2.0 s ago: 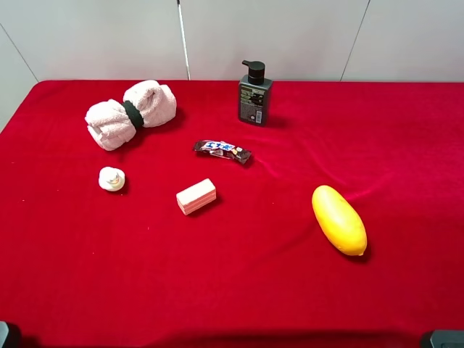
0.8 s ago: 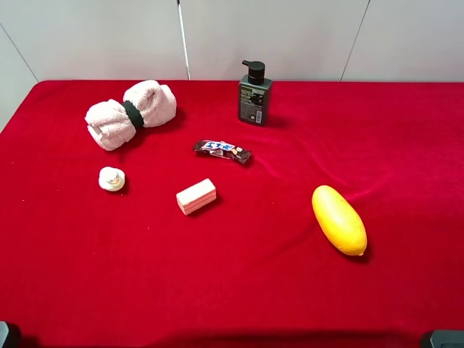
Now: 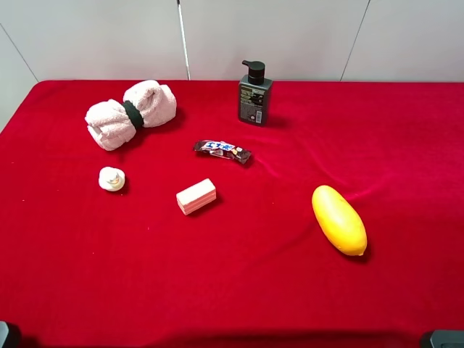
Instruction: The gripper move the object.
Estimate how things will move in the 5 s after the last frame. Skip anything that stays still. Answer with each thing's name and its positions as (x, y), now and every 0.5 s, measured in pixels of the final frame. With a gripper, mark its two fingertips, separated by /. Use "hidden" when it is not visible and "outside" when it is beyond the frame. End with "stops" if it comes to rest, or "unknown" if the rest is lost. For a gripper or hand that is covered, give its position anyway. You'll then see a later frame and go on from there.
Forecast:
black robot gripper: outside outside outside outside (442, 154)/(452, 129) (373, 148)/(402, 125) (308, 145)/(326, 111) (260, 158)/(266, 116) (240, 162)/(242, 120) (226, 171)/(227, 131) (219, 189)/(218, 147)

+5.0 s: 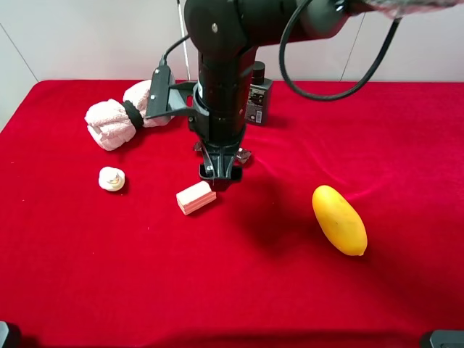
pink layered wafer block: (196, 196) (196, 196) (196, 196) (196, 196) (196, 196) (196, 196) (196, 197) (196, 197) (196, 196) (196, 193) (199, 177)
black robot gripper: (218, 190)/(218, 149) (214, 198)/(212, 158) (211, 206)/(208, 168) (210, 214)/(205, 177) (211, 218)/(205, 181) (210, 219)/(205, 183) (208, 214)/(203, 188) (207, 208)/(202, 193) (207, 206)/(202, 191) (207, 204)/(202, 189) (211, 188)/(206, 173)

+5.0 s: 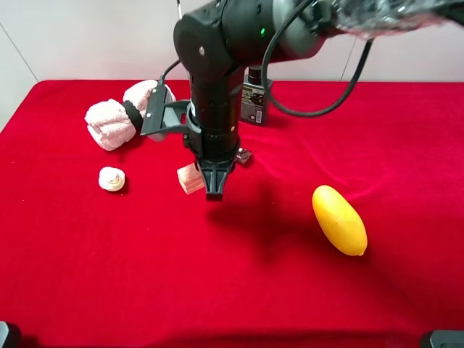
pink layered wafer block: (199, 176) (227, 153) (271, 120) (310, 101) (332, 98) (338, 121) (334, 136) (332, 139) (330, 143) (329, 146) (328, 148)
black robot gripper: (211, 187)/(207, 172) (240, 160)/(236, 146) (284, 126)/(282, 115) (321, 108)/(321, 98) (340, 108)/(341, 98) (343, 133)/(344, 122) (336, 147)/(338, 136) (333, 150)/(336, 139) (330, 152)/(334, 141) (329, 158)/(334, 142) (329, 167)/(337, 139)

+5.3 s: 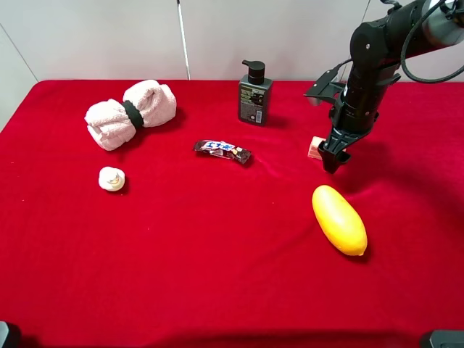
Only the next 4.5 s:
black robot gripper: (329, 172)/(339, 138) (334, 153)/(344, 120) (352, 124)/(362, 92) (378, 142)/(396, 114) (404, 160)/(430, 137) (426, 175)/(457, 154) outside outside outside outside

